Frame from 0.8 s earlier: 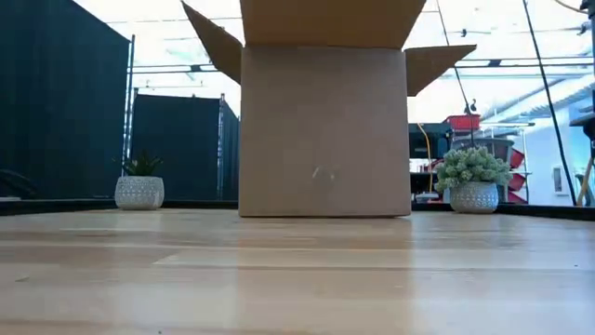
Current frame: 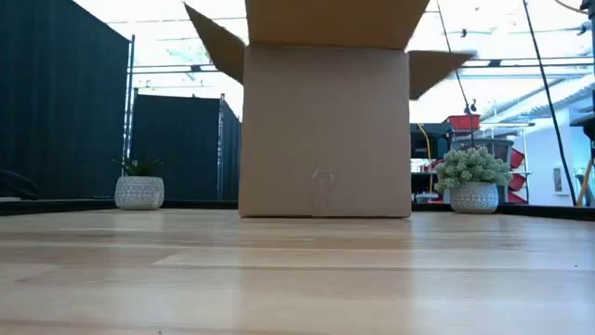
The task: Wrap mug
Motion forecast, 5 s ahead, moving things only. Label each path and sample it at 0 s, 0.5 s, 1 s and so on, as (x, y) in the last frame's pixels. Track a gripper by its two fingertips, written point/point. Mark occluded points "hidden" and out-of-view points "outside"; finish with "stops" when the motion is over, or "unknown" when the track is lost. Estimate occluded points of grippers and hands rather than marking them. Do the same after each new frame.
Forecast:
left black gripper: outside outside outside outside outside outside (156, 0)/(115, 5) (185, 68)/(129, 83) (190, 86)/(137, 99) (190, 99)/(139, 113) (173, 90)/(126, 116)
right black gripper: outside (379, 37)/(391, 39) (381, 28)/(395, 32) outside (401, 3)/(418, 8) (410, 8)/(425, 24) (436, 20)/(424, 47) (430, 69)/(469, 105) (445, 69)/(480, 109) (457, 72)/(490, 114) (457, 80)/(491, 121)

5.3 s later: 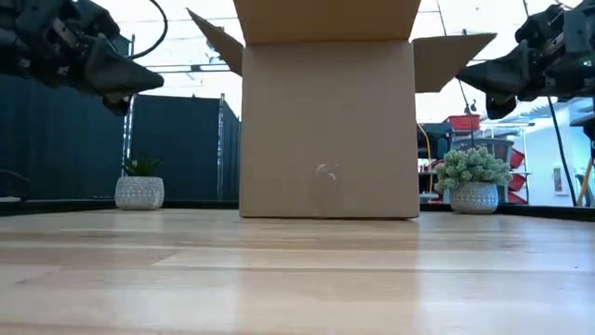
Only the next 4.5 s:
left black gripper: (164, 82)/(122, 115) (163, 85)/(121, 117) (167, 93)/(119, 121) (163, 111)/(117, 132) (154, 82)/(113, 117) stops
right black gripper: (456, 75)/(493, 117) (459, 87)/(494, 127) stops

